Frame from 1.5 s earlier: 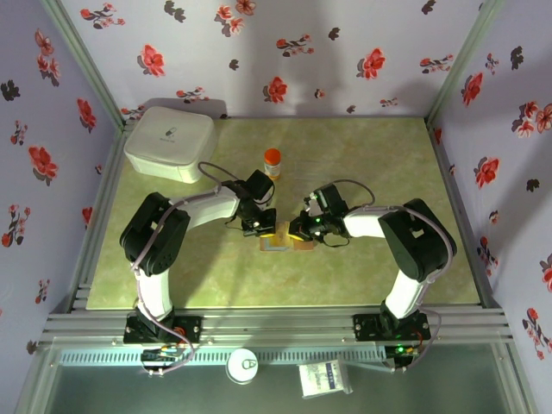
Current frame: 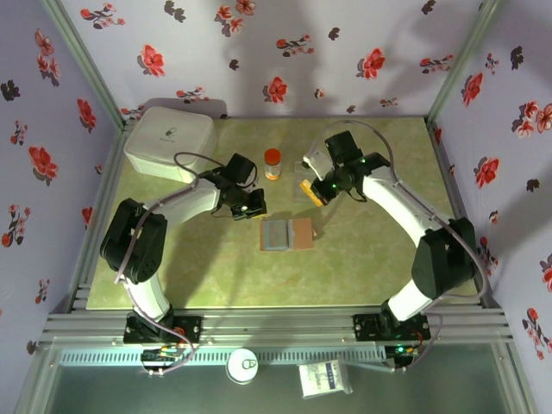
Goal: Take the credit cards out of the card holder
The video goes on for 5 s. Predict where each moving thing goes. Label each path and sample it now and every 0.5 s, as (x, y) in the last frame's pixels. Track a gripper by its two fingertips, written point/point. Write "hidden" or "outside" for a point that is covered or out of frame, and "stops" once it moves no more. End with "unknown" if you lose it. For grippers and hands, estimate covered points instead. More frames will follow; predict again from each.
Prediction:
gold credit card: (311, 192) (311, 181) (310, 186) (308, 193) (308, 195) (309, 195) (309, 195) hidden hidden hidden hidden
robot's left gripper: (263, 210)/(263, 210) (256, 212)/(256, 212) (254, 209)/(254, 209) (253, 209)/(253, 209) (253, 209)/(253, 209) (254, 209)/(254, 209) (259, 209)/(259, 209) (264, 221)/(264, 221) (262, 232)/(262, 232) stops
robot's right gripper: (313, 189)/(313, 189) (309, 177)/(309, 177) (308, 183)/(308, 183) (305, 190)/(305, 190) (308, 194)/(308, 190) (307, 182)/(308, 178) (300, 183)/(303, 181) (282, 209)/(283, 209) (277, 220)/(284, 222) (274, 229)/(280, 230) (275, 231)/(281, 232)

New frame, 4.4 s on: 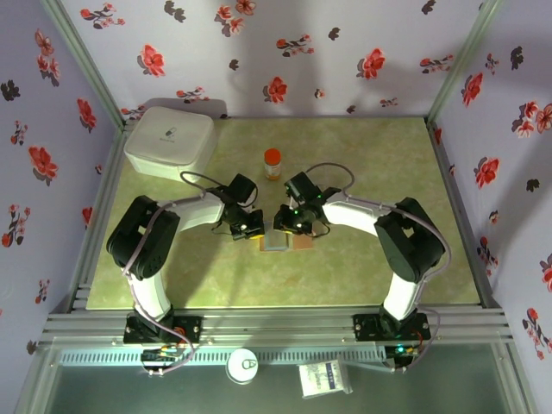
robot's left gripper: (262, 232)/(262, 232) (262, 232)/(262, 232) (262, 232)/(262, 232) (262, 230)/(262, 230) (268, 225)/(273, 222) (271, 229)/(276, 226) (274, 227)/(277, 225) (285, 221)/(290, 218) (298, 225)/(306, 221) (297, 230)/(307, 225) (296, 230)/(306, 226)
robot's right gripper: (274, 228)/(280, 229) (275, 231)/(281, 232) (279, 232)/(285, 233) (282, 232)/(285, 233) (283, 233)/(286, 234) (284, 233)/(287, 234) (284, 230)/(287, 231) (304, 227)/(308, 228) (319, 234)/(326, 236) stops

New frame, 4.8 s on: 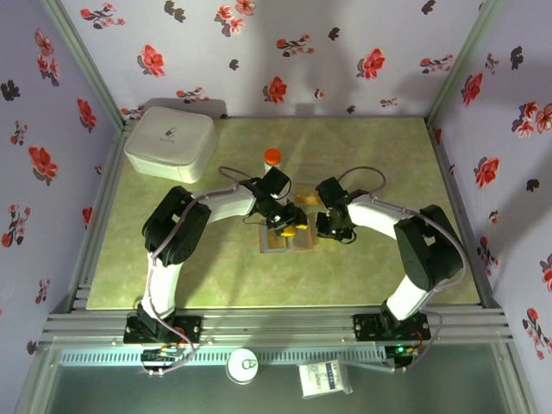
robot's left gripper: (296, 230)/(306, 226) (296, 230)/(306, 226) (297, 228)/(307, 224) (292, 223)/(302, 219) (271, 224)/(278, 221) (264, 228)/(270, 225) (261, 225)/(267, 222) (261, 229)/(265, 227) stops
robot's right gripper: (321, 234)/(328, 235) (321, 235)/(327, 235) (320, 236)/(327, 236) (316, 232)/(324, 232) (300, 222)/(308, 223) (288, 221)/(295, 222) (282, 224)/(289, 225) (281, 226)/(287, 227) (278, 229)/(284, 231) (275, 231)/(279, 232) (276, 233)/(281, 234)

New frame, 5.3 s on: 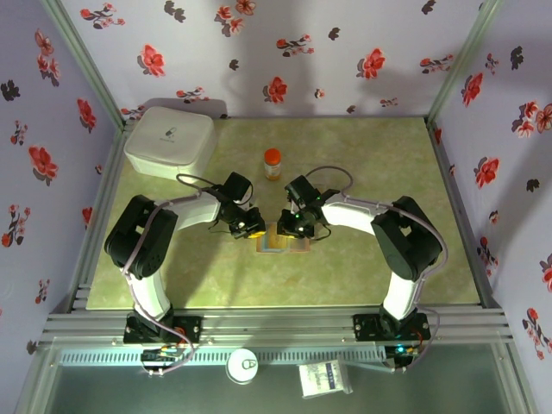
gold credit card: (277, 235) (277, 235) (277, 235) (277, 235) (277, 235) (278, 235) (278, 235) (283, 233) (291, 224) (299, 211) (309, 193)
robot's right gripper: (278, 233)/(283, 234) (279, 230)/(284, 231) (284, 236)/(289, 237) (282, 234)/(288, 235) (281, 233)/(286, 235) (280, 234)/(285, 236) (282, 234)/(283, 234) (287, 230)/(287, 230) (296, 227)/(296, 227) (300, 206)/(300, 206) (310, 190)/(310, 190)

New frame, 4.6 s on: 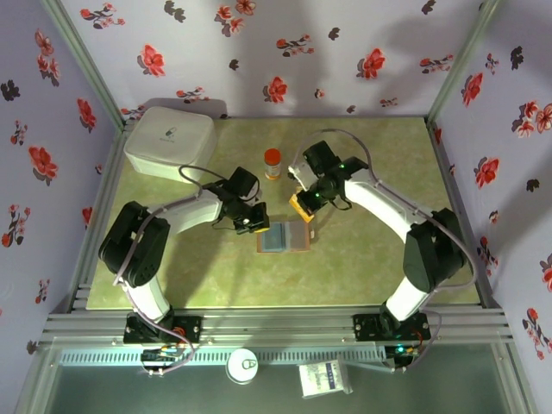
gold credit card: (301, 208) (311, 190) (312, 186) (310, 190) (310, 193) (309, 195) (309, 196) hidden hidden hidden hidden
robot's left gripper: (267, 225)/(267, 225) (262, 225)/(262, 225) (260, 224)/(260, 224) (259, 223)/(259, 223) (258, 223)/(258, 223) (258, 225)/(258, 225) (259, 225)/(259, 225) (259, 233)/(259, 233) stops
robot's right gripper: (301, 204)/(301, 204) (311, 186)/(311, 186) (308, 181)/(308, 180) (309, 187)/(309, 186) (311, 190)/(311, 186) (311, 181)/(312, 179) (300, 188)/(303, 187) (281, 205)/(284, 205) (275, 219)/(278, 219) (271, 228)/(277, 229) (271, 232)/(277, 234)

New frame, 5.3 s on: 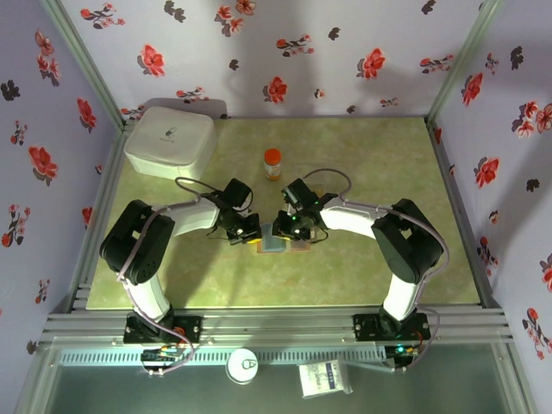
robot's left gripper: (259, 236)/(259, 236) (259, 236)/(259, 236) (261, 230)/(261, 230) (270, 226)/(272, 225) (267, 230)/(272, 227) (269, 231)/(273, 229) (271, 231)/(275, 229) (286, 224)/(291, 221) (297, 226)/(304, 223) (295, 227)/(303, 223) (275, 221)/(283, 218)
robot's right gripper: (273, 234)/(278, 236) (278, 236)/(283, 237) (278, 236)/(283, 237) (278, 236)/(283, 237) (279, 236)/(283, 237) (278, 236)/(283, 237) (281, 229)/(286, 230) (295, 225)/(301, 226) (311, 227)/(318, 229) (311, 227)/(318, 229) (296, 224)/(302, 225)

